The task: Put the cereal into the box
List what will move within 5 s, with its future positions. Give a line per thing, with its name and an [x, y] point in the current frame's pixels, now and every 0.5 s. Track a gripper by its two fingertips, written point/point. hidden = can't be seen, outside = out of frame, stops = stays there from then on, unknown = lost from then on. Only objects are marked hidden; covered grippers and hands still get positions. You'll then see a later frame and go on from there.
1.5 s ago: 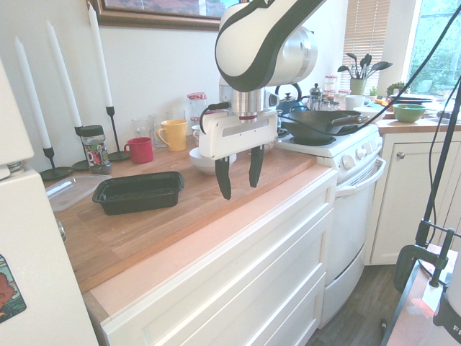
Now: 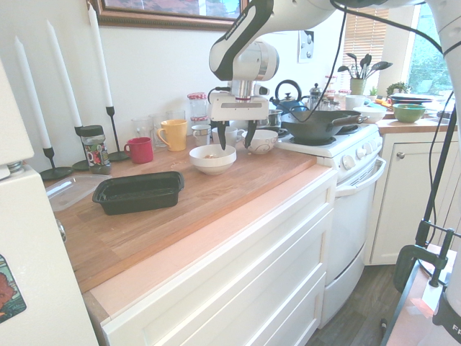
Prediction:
white bowl: [212, 159] [212, 159] [212, 159] [212, 159] [212, 159] [209, 160] [203, 160] [201, 160] [201, 157] [201, 146] [193, 128]
tan cereal: [211, 160] [211, 160] [211, 160] [211, 160] [210, 160] [207, 161] [202, 161] [201, 160] [202, 158] [202, 150] [194, 132]
gripper: [245, 146]/[223, 147] [245, 153]/[224, 154] [237, 160]/[216, 158] [233, 163]/[211, 160] [227, 162]/[206, 159] [223, 163]/[210, 161] [217, 163]/[212, 163] [217, 162]/[212, 162] [217, 159]/[213, 159] [219, 144]/[215, 144] [212, 125]/[207, 125]

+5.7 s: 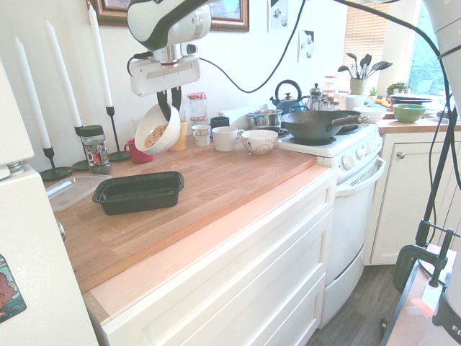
white bowl: [157, 130] [152, 144] [153, 150] [154, 155] [154, 156] [155, 154] [156, 151] [149, 154] [149, 151] [149, 149] [146, 145]
tan cereal: [156, 136] [151, 153] [152, 160] [153, 166] [153, 168] [154, 170] [154, 172] [148, 175] [148, 175] [148, 176] [144, 183]
gripper: [174, 115]/[169, 117] [170, 128]/[165, 131] [165, 128]/[161, 132] [163, 135]/[159, 139] [163, 133]/[159, 137] [166, 127]/[163, 132] [161, 126]/[159, 131] [154, 126]/[152, 132] [155, 120]/[153, 126] [151, 118]/[149, 124] [146, 113]/[145, 119]

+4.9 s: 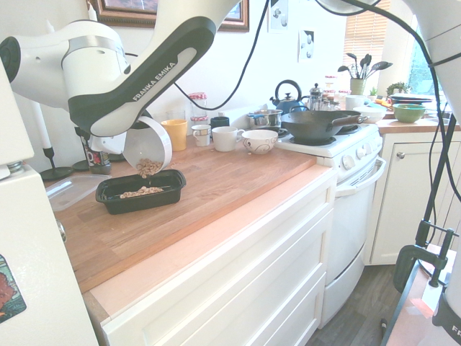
white bowl: [147, 146] [147, 144] [152, 146] [156, 149] [158, 153] [158, 142] [168, 130] [179, 134] [187, 144] [202, 152] [208, 156]
tan cereal: [145, 180] [141, 189] stops
gripper: [147, 114]/[146, 120] [145, 112]/[144, 119] [149, 115]/[148, 121] [150, 120]/[150, 127] [152, 122]/[152, 128] [157, 106]/[155, 112] [178, 106]/[175, 111] [195, 120]/[191, 122] [210, 138]/[205, 138] [222, 149]/[217, 148] [229, 157]/[225, 155]

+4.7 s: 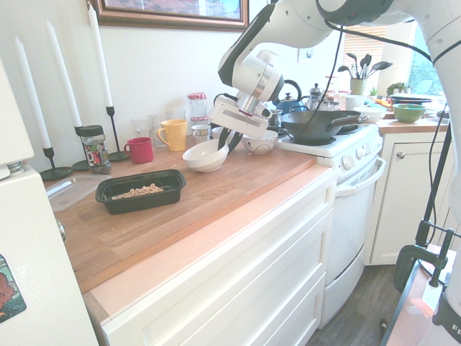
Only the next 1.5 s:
gripper: [224, 154]/[219, 153] [228, 160]/[224, 158] [229, 163]/[222, 160] [235, 154]/[219, 152]

